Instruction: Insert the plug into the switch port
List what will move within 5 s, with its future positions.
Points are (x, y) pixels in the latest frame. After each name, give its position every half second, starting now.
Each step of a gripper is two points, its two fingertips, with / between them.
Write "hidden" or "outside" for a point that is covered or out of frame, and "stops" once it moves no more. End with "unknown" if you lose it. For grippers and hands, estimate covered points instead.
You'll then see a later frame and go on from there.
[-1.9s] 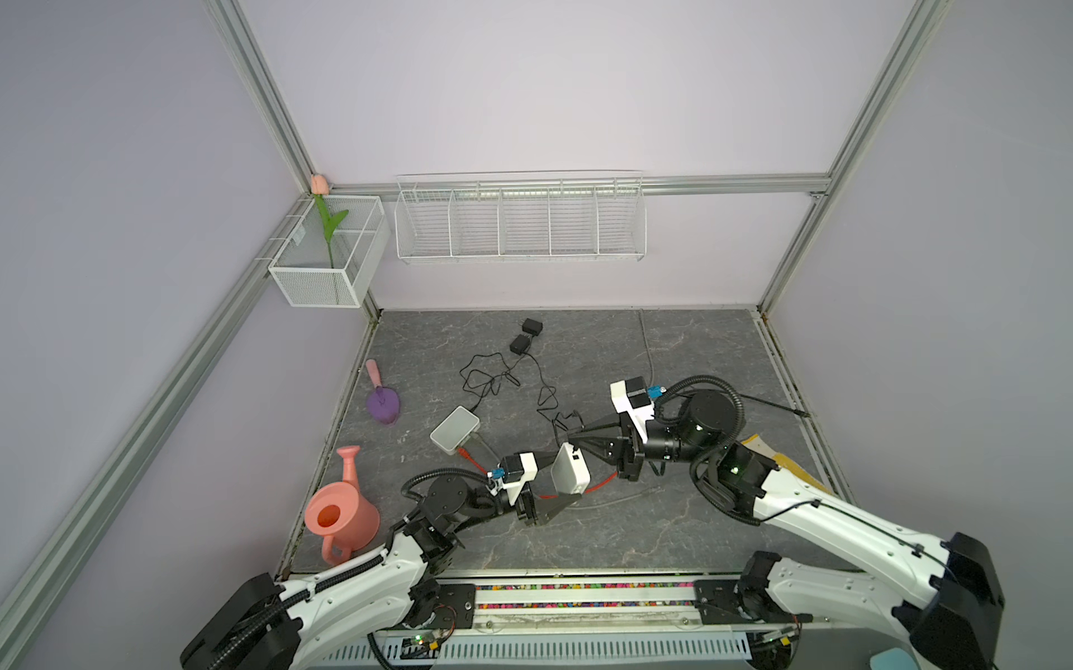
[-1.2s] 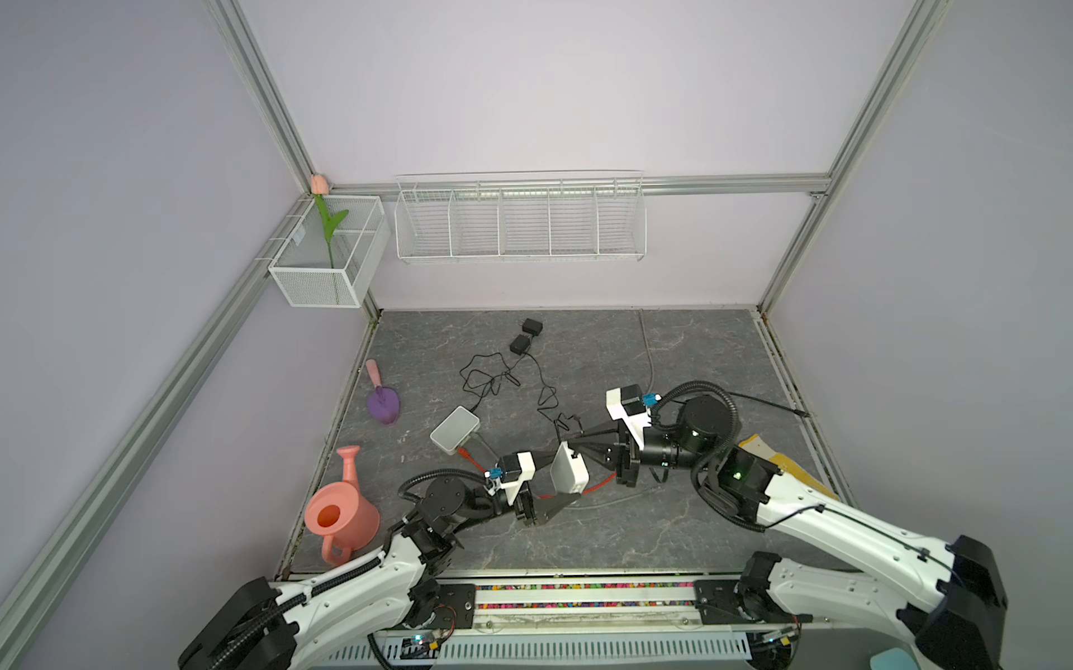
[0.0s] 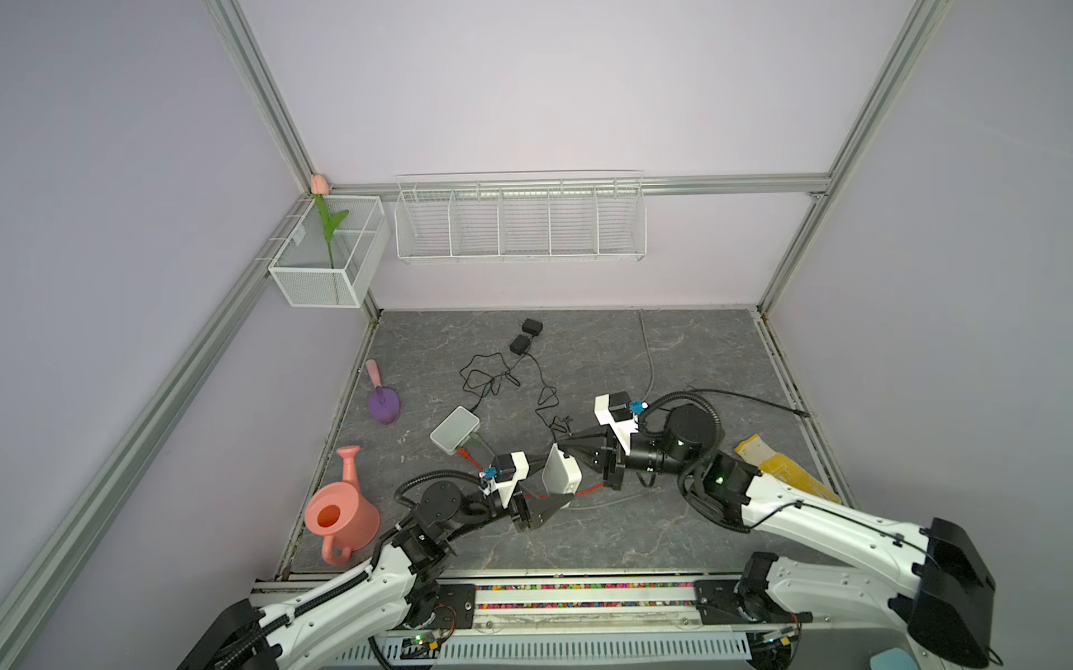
white network switch: (562, 471) (556, 470) (552, 469) (550, 468) (550, 466) (548, 459) (543, 444) (538, 426) stops
black power adapter with cord: (542, 385) (540, 384) (540, 384) (540, 383) (540, 382) (539, 379) (537, 374) (535, 368) (534, 366) (537, 361) (543, 358)
robot's left gripper: (556, 459)/(570, 491) (551, 458)/(565, 490) (545, 457)/(562, 487) (545, 455)/(561, 484) (543, 453)/(560, 482) (538, 451)/(557, 478) (539, 431)/(561, 457) (527, 413)/(551, 435) (523, 419)/(546, 439) (518, 426)/(543, 442) (530, 410)/(555, 417)
robot's right gripper: (557, 445)/(558, 442) (550, 443)/(551, 441) (545, 442)/(546, 440) (543, 441)/(544, 439) (545, 440)/(545, 438) (538, 436)/(539, 432) (549, 448)/(559, 421) (576, 463)/(592, 443) (539, 442)/(557, 428) (549, 398)/(550, 397) (553, 369)/(570, 363)

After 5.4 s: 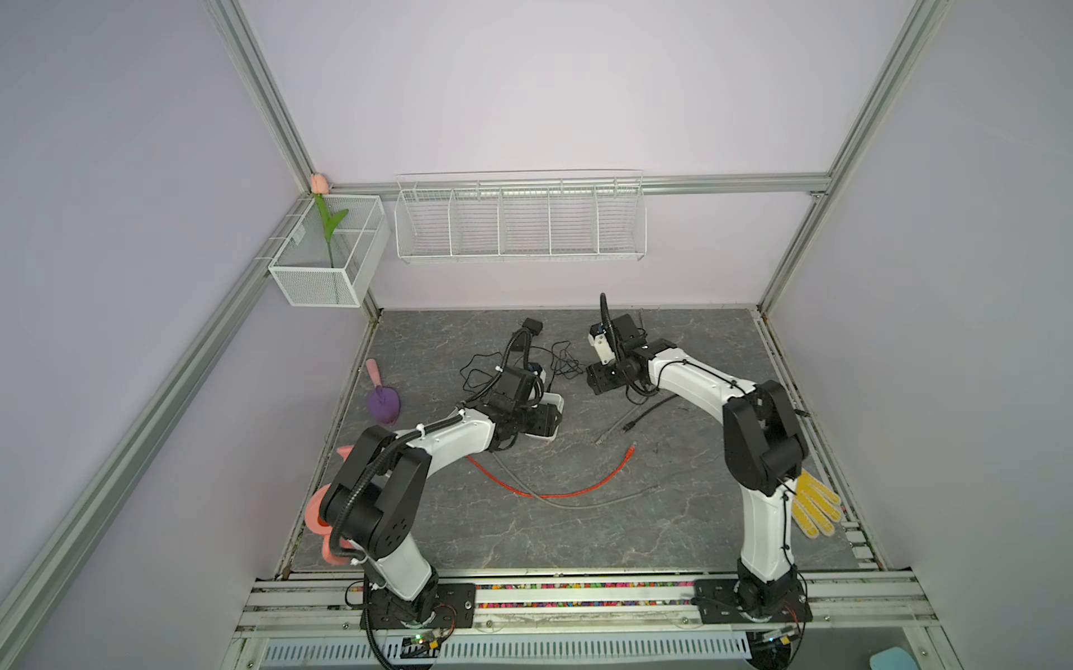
robot's left gripper: (534, 414)/(558, 418) (528, 422)/(552, 424) (513, 416)/(551, 416) (482, 396)/(526, 394) (494, 410)/(533, 408) (491, 429)/(526, 422) stops
robot's right gripper: (589, 383)/(612, 374) (596, 413)/(613, 399) (594, 416)/(610, 397) (595, 419)/(615, 392) (572, 439)/(579, 399) (584, 434)/(584, 397) (603, 439)/(600, 413) (604, 436)/(601, 413) (607, 443)/(603, 423) stops

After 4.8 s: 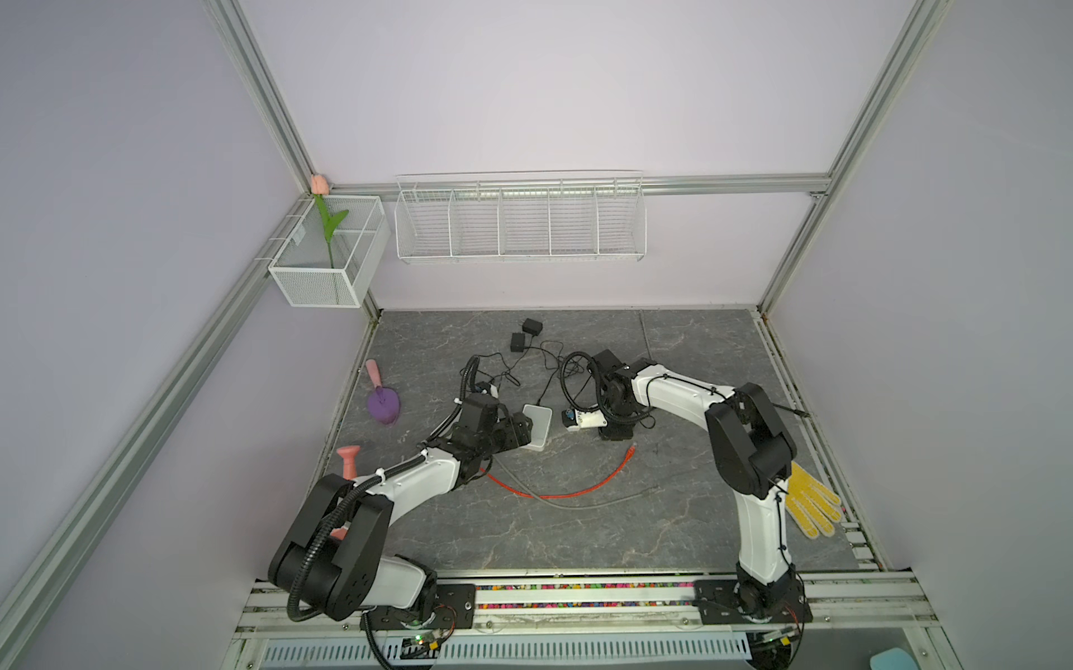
gray network cable: (644, 384) (649, 394) (649, 397) (646, 402) (642, 405) stops
robot's left gripper: (499, 431)/(529, 423) (502, 425)/(532, 417) (507, 424)/(535, 415) (511, 422)/(538, 414) (513, 421)/(538, 413) (520, 418)/(542, 412) stops
robot's right gripper: (606, 439)/(605, 430) (604, 427)/(605, 423) (603, 428)/(603, 424) (593, 434)/(594, 430) (580, 432)/(581, 428) (573, 427)/(574, 423) stops

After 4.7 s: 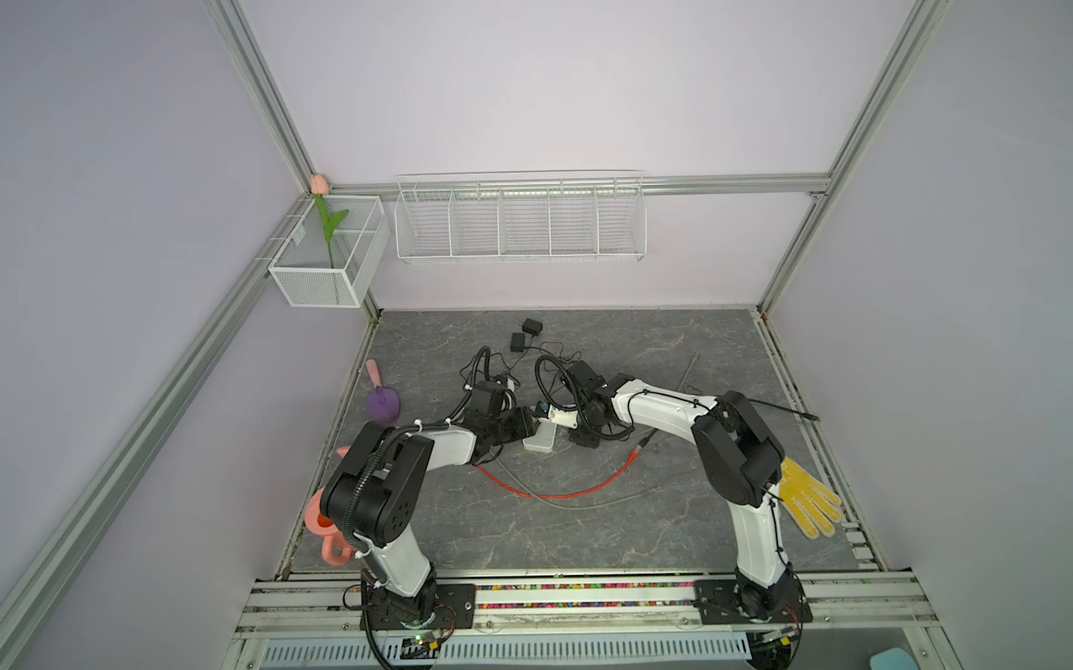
robot's left gripper: (524, 425)/(540, 420) (525, 425)/(541, 420) (525, 425)/(540, 420) (524, 421)/(540, 416) (525, 420)/(541, 415) (525, 419)/(540, 414) (523, 421)/(538, 417) (522, 421)/(537, 417) (522, 421)/(537, 417) (526, 422)/(541, 419) (547, 430)/(561, 429)

